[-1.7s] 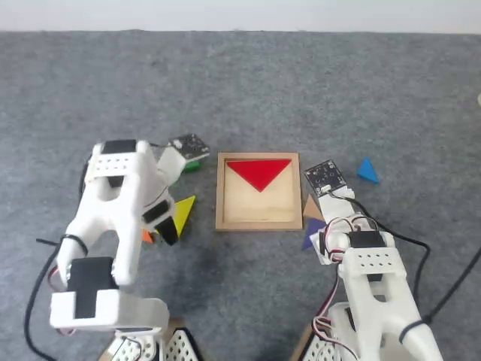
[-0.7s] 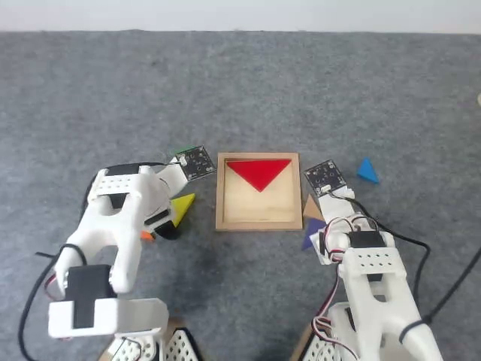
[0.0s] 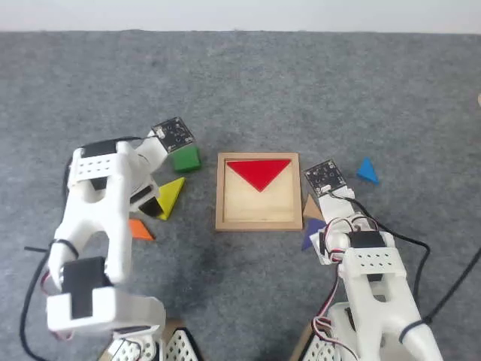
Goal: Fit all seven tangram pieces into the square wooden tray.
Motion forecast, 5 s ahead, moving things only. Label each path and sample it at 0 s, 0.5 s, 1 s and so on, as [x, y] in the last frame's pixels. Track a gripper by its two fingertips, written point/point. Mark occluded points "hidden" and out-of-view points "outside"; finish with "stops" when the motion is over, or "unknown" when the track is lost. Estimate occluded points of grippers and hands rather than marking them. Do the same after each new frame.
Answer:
large yellow triangle: [160, 199] [158, 194] [167, 189] [177, 187] [177, 183] [204, 178] [234, 173] [230, 169] [222, 166] [178, 188] [175, 189]
square wooden tray: [259, 192] [259, 192] [259, 192] [259, 192] [259, 192] [267, 192] [286, 192] stops
large red triangle: [259, 171] [259, 171] [259, 171] [259, 171] [259, 171] [266, 171] [295, 173] stops
green square: [186, 159] [186, 159] [183, 150] [183, 146] [184, 144] hidden hidden hidden hidden [189, 137] [189, 137]
purple triangle: [317, 232] [317, 232] [317, 232] [317, 232] [317, 232] [320, 232] [328, 232] stops
left gripper: [159, 215]/[141, 206] [164, 219]/[149, 210] [163, 217]/[151, 208] [179, 190]/[162, 183] [192, 196]/[180, 189] [211, 195]/[200, 187] [234, 193]/[224, 184] [253, 171]/[238, 163] [242, 159]/[228, 153] [191, 177]/[180, 168] [167, 196]/[153, 187]

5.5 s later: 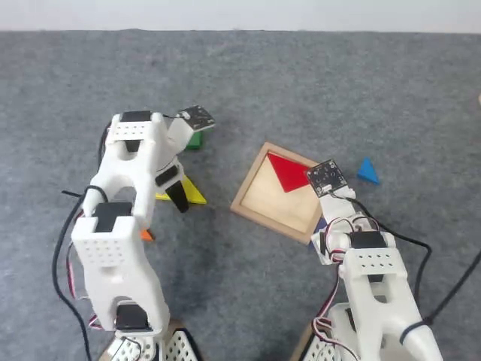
large yellow triangle: [175, 189] [207, 175] [209, 171] [209, 171] [209, 171] [208, 172] [206, 175] stops
left gripper: [184, 211]/[172, 201] [194, 202]/[182, 195] [162, 171]/[152, 165] [112, 203]/[101, 203] [71, 230]/[60, 234] [72, 231]/[61, 235] [74, 232]/[62, 237] stops
right gripper: [332, 252]/[322, 256] [332, 252]/[322, 256] [331, 250]/[321, 255] [278, 207]/[271, 219] [230, 170]/[229, 190] [213, 158]/[217, 186] [207, 157]/[213, 188] [204, 159]/[210, 190] [205, 159]/[211, 188] stops

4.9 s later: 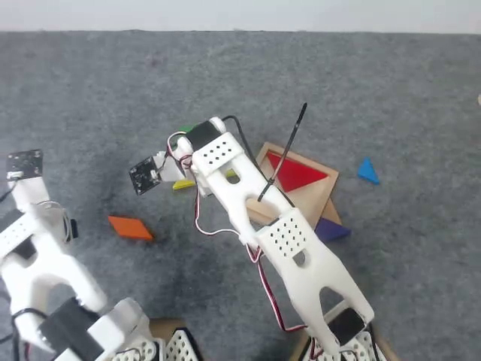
large yellow triangle: [205, 172] [206, 184] [204, 184] [214, 175] [233, 165] [254, 146] [268, 180] [274, 202] [269, 205] [265, 202] [261, 196]
right gripper: [206, 158]/[214, 185] [206, 168]/[215, 198] [204, 170]/[213, 199] [216, 164]/[220, 186] [239, 158]/[238, 174] [263, 141]/[256, 153] [274, 172]/[273, 188] [278, 190]/[281, 209] [269, 191]/[275, 210] [264, 190]/[270, 210] [261, 189]/[265, 210]

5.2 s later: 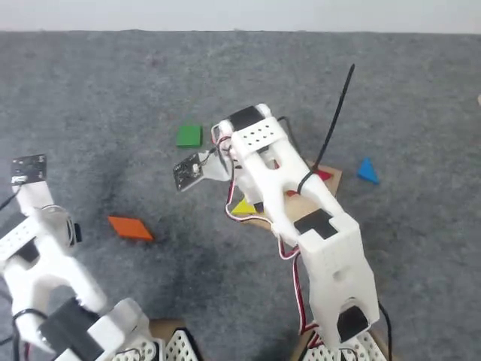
large yellow triangle: [260, 194] [262, 192] [265, 189] [264, 190] [263, 190] [263, 190] [263, 191] [262, 193] [256, 202] [247, 214] [250, 213]
square wooden tray: [289, 193] [290, 194] [290, 194] [290, 194] [290, 194] [290, 194] [290, 194] [290, 196] [283, 204] [271, 215] [271, 215]
large red triangle: [298, 175] [298, 175] [299, 175] [299, 175] [299, 175] [299, 175] [299, 175] [299, 177] [291, 184] [279, 193] [279, 193]
left gripper: [80, 239]/[69, 244] [80, 239]/[69, 244] [80, 239]/[69, 244] [85, 236]/[74, 241] [90, 233]/[78, 238] [117, 232]/[104, 236] [123, 232]/[110, 235] stops
right gripper: [260, 189]/[263, 210] [254, 189]/[252, 210] [253, 189]/[248, 206] [255, 184]/[248, 197] [257, 178]/[249, 187] [269, 202]/[261, 211] [266, 204]/[258, 214] [271, 209]/[262, 218] [264, 219]/[255, 228] [247, 227]/[239, 236] [258, 229]/[250, 238]

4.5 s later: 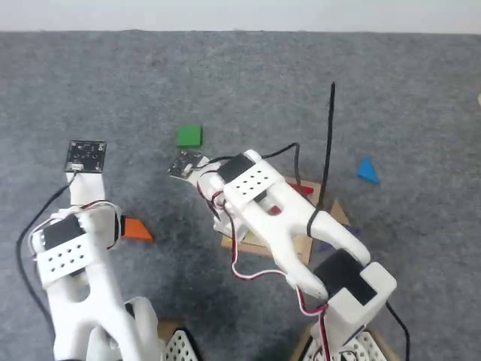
large yellow triangle: [247, 214] [250, 213] [247, 204] [245, 202] [245, 202] [252, 209] stops
left gripper: [123, 232]/[110, 235] [123, 232]/[110, 235] [123, 232]/[110, 235] [123, 232]/[110, 235] [123, 232]/[110, 235] [123, 232]/[111, 235] [126, 230]/[113, 234] [133, 223]/[119, 227] [138, 209]/[114, 215] [169, 177]/[146, 181] [200, 145]/[178, 147]
right gripper: [247, 227]/[239, 236] [258, 229]/[250, 238] [253, 219]/[244, 228] [245, 209]/[236, 218] [237, 199]/[228, 208] [241, 202]/[232, 211] [268, 188]/[258, 196] [339, 222]/[328, 228] [335, 247]/[325, 253] stops

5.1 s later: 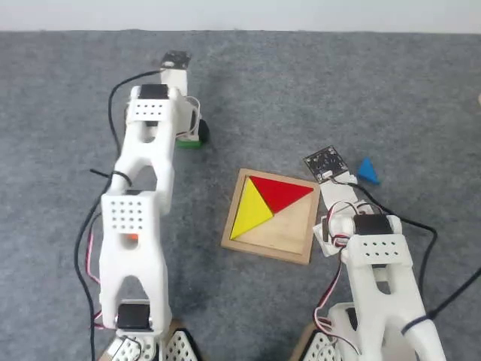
green square: [189, 137] [190, 148] [190, 157] [190, 156] [185, 167] [178, 192] stops
orange parallelogram: [131, 229] [131, 229] [131, 229] [131, 229] [131, 229] [131, 229] [131, 229] [131, 228] [131, 227] [131, 225] [126, 219]
left gripper: [206, 138]/[184, 140] [200, 151]/[184, 149] [195, 160]/[184, 156] [198, 155]/[185, 152] [198, 159]/[186, 155] [168, 170]/[157, 164] [124, 187]/[112, 185] [115, 241]/[99, 239] [130, 239]/[111, 236] [143, 235]/[120, 232] [142, 226]/[116, 224]
right gripper: [336, 245]/[325, 250] [336, 244]/[325, 250] [336, 244]/[325, 250] [335, 247]/[325, 252] [334, 247]/[324, 253] [334, 250]/[323, 255] [334, 252]/[324, 257] [333, 253]/[322, 258] [330, 257]/[320, 262] [328, 260]/[318, 266] [328, 261]/[317, 266]

